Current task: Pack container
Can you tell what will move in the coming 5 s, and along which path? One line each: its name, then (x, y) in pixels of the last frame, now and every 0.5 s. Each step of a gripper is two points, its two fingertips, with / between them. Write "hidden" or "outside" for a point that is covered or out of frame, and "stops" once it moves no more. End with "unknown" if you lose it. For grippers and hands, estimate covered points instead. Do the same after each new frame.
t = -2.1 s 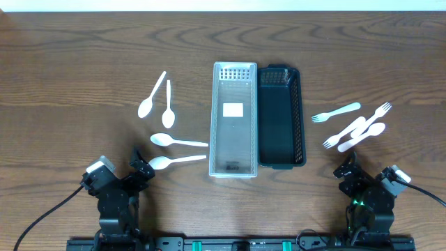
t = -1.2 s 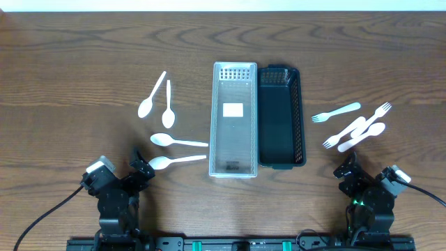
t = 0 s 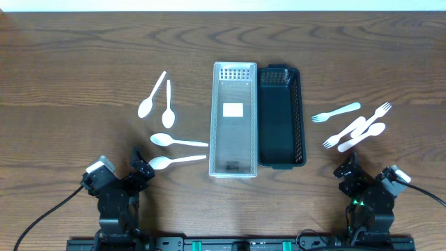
white plastic spoon with wide handle: (362, 137) (362, 137) (362, 137) (362, 137) (362, 137) (362, 139) (364, 142) (365, 146) (355, 122) (332, 92) (287, 111)
left gripper: (134, 149)/(137, 151) (131, 146)/(136, 148) (132, 151)/(165, 147) (130, 122)/(161, 122) (131, 111)/(161, 112) stops
right gripper: (351, 153)/(355, 152) (351, 149)/(355, 147) (314, 149)/(341, 148) (327, 123)/(352, 123) (343, 109)/(366, 116) (355, 110)/(374, 124) (358, 124)/(371, 135) (361, 138)/(368, 145) (351, 122)/(356, 126) (328, 96)/(333, 99) (284, 111)/(289, 112)

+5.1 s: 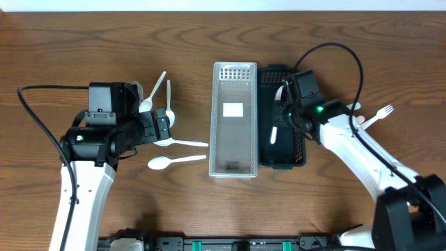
white plastic spoon with wide handle: (277, 114) (275, 119) (272, 123) stops
white plastic fork: (344, 132) (344, 132) (344, 132) (344, 132) (344, 132) (334, 92) (280, 109) (286, 124) stops
right gripper: (275, 114)/(280, 115) (307, 117)/(317, 126) (339, 120)/(354, 137) (338, 125)/(349, 137) (341, 130)/(346, 135) (327, 99)/(332, 102) (277, 112)/(283, 112) (319, 97)/(335, 105) (359, 109)/(374, 125) (368, 115)/(378, 127) (370, 119)/(376, 128)

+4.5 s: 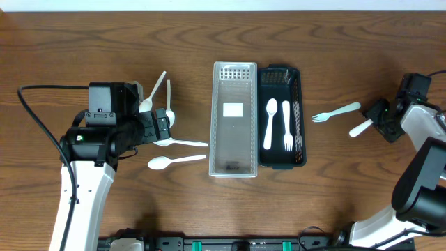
white plastic fork: (371, 121) (372, 124) (375, 131) (370, 124) (314, 88) (287, 97) (280, 119) stops
mint green plastic fork: (337, 112) (337, 112) (337, 112) (337, 112) (337, 112) (337, 112) (337, 112) (337, 112) (337, 107) (339, 86) (327, 83)
right gripper: (368, 115)/(378, 127) (370, 120)/(376, 128) (373, 127)/(378, 132) (370, 119)/(375, 124) (312, 87)/(318, 90) (291, 77)/(303, 82) (315, 81)/(333, 92) (341, 93)/(355, 110) (331, 99)/(340, 114) (333, 87)/(340, 94) (331, 79)/(340, 83)

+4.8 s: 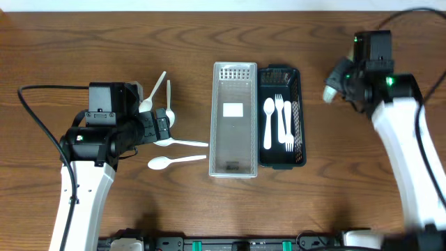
mint green plastic fork: (340, 75) (312, 93) (284, 112) (273, 119) stops
white plastic spoon: (178, 142) (178, 142) (178, 142) (178, 142) (178, 142) (178, 141) (180, 139) (184, 131) (192, 118) (224, 132) (235, 144)
left gripper: (132, 112)/(163, 112) (132, 112)/(163, 112) (132, 112)/(163, 112) (136, 121)/(161, 112) (153, 139)/(173, 120) (169, 148)/(183, 129) (175, 143)/(183, 133) (181, 134)/(186, 129) (188, 120)/(193, 117) (220, 132)/(226, 133) (216, 133)/(229, 139)
right gripper: (334, 80)/(339, 83) (329, 78)/(340, 83) (323, 76)/(341, 84) (335, 94)/(357, 104) (339, 104)/(362, 114) (337, 106)/(361, 117) (337, 109)/(361, 118) stops

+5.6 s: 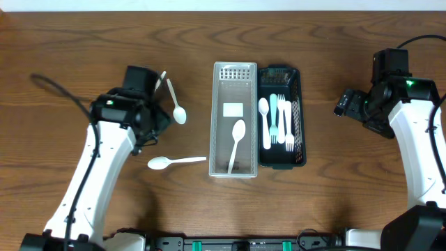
white plastic spoon: (176, 161) (176, 161) (176, 161) (176, 161) (177, 163) (177, 161) (178, 132) (234, 107) (228, 124) (222, 137) (222, 137)
left gripper: (145, 139)/(164, 121) (153, 166)/(162, 142) (166, 176)/(169, 150) (174, 174)/(176, 152) (178, 171)/(178, 157) (179, 164)/(180, 159) (177, 136)/(181, 132) (230, 112)/(236, 114) (200, 103)/(216, 104) (173, 97)/(197, 97) (164, 102)/(184, 99)

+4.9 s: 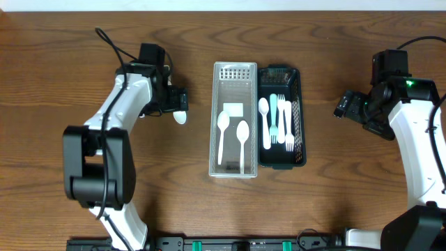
white plastic spoon: (176, 102) (176, 102) (174, 104) (176, 110) (203, 101) (234, 136) (231, 143) stops
left gripper: (163, 102)/(184, 100) (169, 102)/(182, 98) (171, 102)/(177, 101) (172, 108)/(179, 107) (200, 101)/(207, 100) (224, 122)/(233, 124) (188, 86)/(206, 93) (167, 86)/(187, 97) (145, 85)/(167, 102) (146, 89)/(160, 99) (148, 91)/(157, 97)

